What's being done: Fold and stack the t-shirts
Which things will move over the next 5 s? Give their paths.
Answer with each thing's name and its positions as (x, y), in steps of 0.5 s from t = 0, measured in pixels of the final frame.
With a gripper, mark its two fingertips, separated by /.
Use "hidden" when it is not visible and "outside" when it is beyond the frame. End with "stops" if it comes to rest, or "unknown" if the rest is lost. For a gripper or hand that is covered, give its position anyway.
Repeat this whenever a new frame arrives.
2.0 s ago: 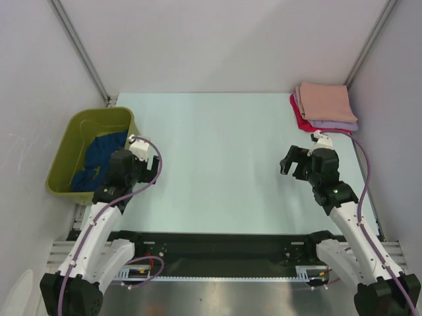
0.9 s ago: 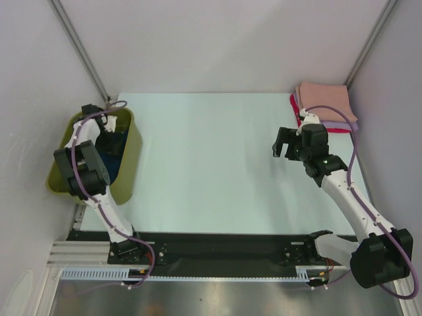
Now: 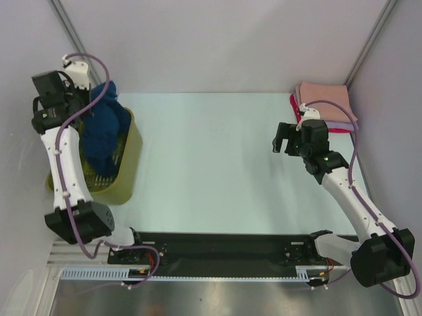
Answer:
navy blue t-shirt: (104, 130) (197, 128) (204, 195) (204, 196) (203, 192) (201, 181) (225, 141) (224, 156) (221, 166) stops
robot's left gripper: (90, 104)/(90, 104) (173, 101)/(173, 101) (183, 130)/(191, 137) (177, 170)/(185, 180) (176, 199)/(182, 211) (171, 187)/(171, 187) (142, 119)/(142, 119) (143, 125)/(143, 125) (175, 100)/(183, 108) (189, 162)/(194, 175) (177, 210)/(178, 227)
robot's right gripper: (274, 142)/(297, 143) (273, 126)/(296, 128) (274, 131)/(297, 134) (234, 184)/(252, 178) (212, 187)/(221, 184) (238, 153)/(238, 153) (300, 101)/(300, 101) (317, 112)/(317, 112) (285, 130)/(296, 138) (291, 153)/(304, 160) (284, 182)/(297, 189)

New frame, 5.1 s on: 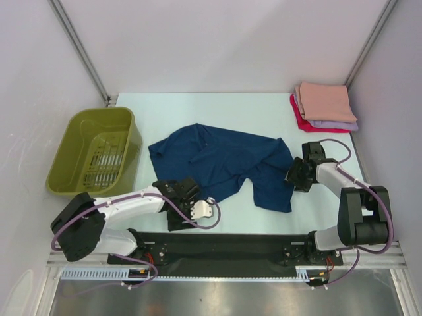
navy blue t-shirt: (221, 167) (227, 157) (240, 140) (234, 150) (236, 81) (244, 102) (237, 151) (235, 166) (235, 162) stops
robot's left gripper: (178, 212)/(178, 229) (170, 186)/(170, 186) (115, 102)/(115, 102) (127, 80)/(127, 80) (136, 42)/(136, 42) (153, 102)/(153, 102) (153, 178)/(153, 178) (155, 183)/(155, 183) (158, 175)/(158, 175) (144, 164)/(153, 171) (155, 165)/(161, 172)
robot's right gripper: (285, 183)/(294, 189) (300, 155)/(300, 155) (357, 85)/(357, 85) (341, 74)/(341, 74) (328, 28)/(328, 28) (321, 90)/(321, 90) (299, 187)/(299, 187) (296, 181)/(296, 181) (292, 166)/(292, 166) (291, 158)/(299, 164) (303, 178)/(309, 184)

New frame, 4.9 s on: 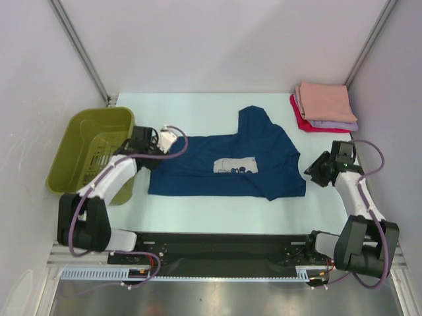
navy blue t-shirt: (235, 161) (235, 162) (235, 167) (234, 172) (233, 175) (233, 175) (233, 175) (232, 179) (232, 188) stops
robot's left gripper: (152, 159)/(158, 164) (157, 188)/(160, 195) (160, 198)/(160, 198) (151, 185)/(158, 200) (153, 146)/(162, 151) (151, 149)/(160, 154) (157, 154)/(158, 154) (158, 157)/(158, 157) (155, 176)/(155, 176) (154, 166)/(154, 166) (154, 167)/(154, 167)
robot's right gripper: (306, 172)/(312, 178) (299, 192)/(300, 193) (304, 198)/(304, 198) (316, 177)/(322, 190) (290, 108)/(298, 112) (260, 120)/(269, 122) (262, 124)/(262, 124) (275, 134)/(275, 134) (284, 182)/(284, 182) (292, 178)/(292, 178) (293, 187)/(293, 187)

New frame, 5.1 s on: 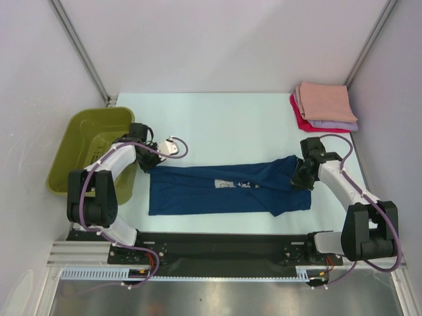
robot's left gripper: (154, 167)/(154, 168) (155, 160)/(160, 173) (153, 165)/(161, 174) (153, 164)/(161, 173) (153, 164)/(160, 173) (151, 162)/(159, 169) (155, 169)/(159, 172) (157, 169)/(157, 169) (152, 162)/(160, 167) (152, 156)/(157, 161) (146, 168)/(152, 175)
robot's right gripper: (294, 188)/(294, 188) (284, 168)/(293, 171) (263, 173)/(269, 176) (258, 173)/(258, 173) (247, 176)/(261, 175) (290, 151)/(298, 155) (293, 165)/(293, 165) (299, 166)/(299, 166) (295, 159)/(304, 162) (251, 172)/(255, 170) (246, 178)/(249, 175)

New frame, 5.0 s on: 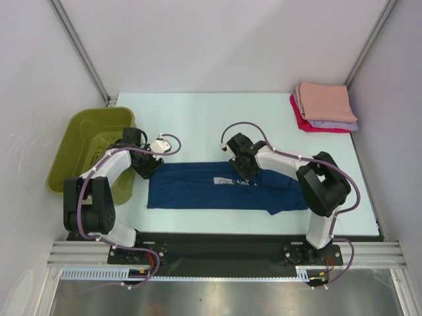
robot's left gripper: (147, 168)/(153, 175) (152, 174)/(156, 180) (155, 178)/(155, 178) (153, 174)/(153, 174) (151, 173)/(156, 185) (155, 158)/(163, 167) (159, 165)/(160, 166) stops
robot's right gripper: (246, 178)/(249, 175) (251, 176)/(251, 176) (252, 175)/(252, 175) (255, 179)/(255, 179) (251, 185)/(258, 179) (281, 154)/(294, 155) (284, 185)/(286, 186) (290, 187)/(290, 187) (290, 160)/(291, 161) (265, 171)/(265, 171) (256, 167)/(256, 167)

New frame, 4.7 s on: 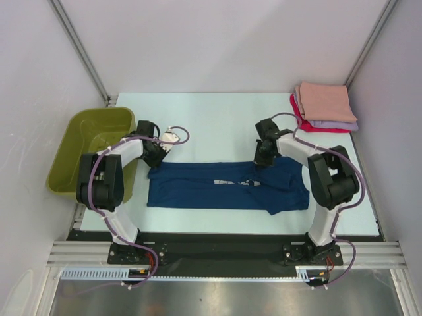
navy blue t-shirt: (231, 185) (231, 185) (231, 185) (231, 185) (230, 184) (227, 179) (228, 168) (238, 162) stops
robot's left gripper: (158, 166)/(158, 166) (158, 166)/(158, 166) (154, 160)/(160, 167) (155, 159)/(161, 166) (160, 168)/(160, 168) (164, 185)/(164, 185) (184, 200)/(185, 200) (218, 211)/(219, 214) (211, 208)/(213, 218) (193, 199)/(192, 216) (199, 211)/(190, 227)
robot's right gripper: (257, 167)/(257, 167) (258, 167)/(258, 167) (289, 159)/(295, 161) (307, 191)/(313, 200) (302, 201)/(302, 201) (294, 165)/(294, 165) (272, 117)/(272, 117) (261, 105)/(261, 105) (262, 91)/(272, 98) (271, 120)/(287, 127) (250, 217)/(261, 220)

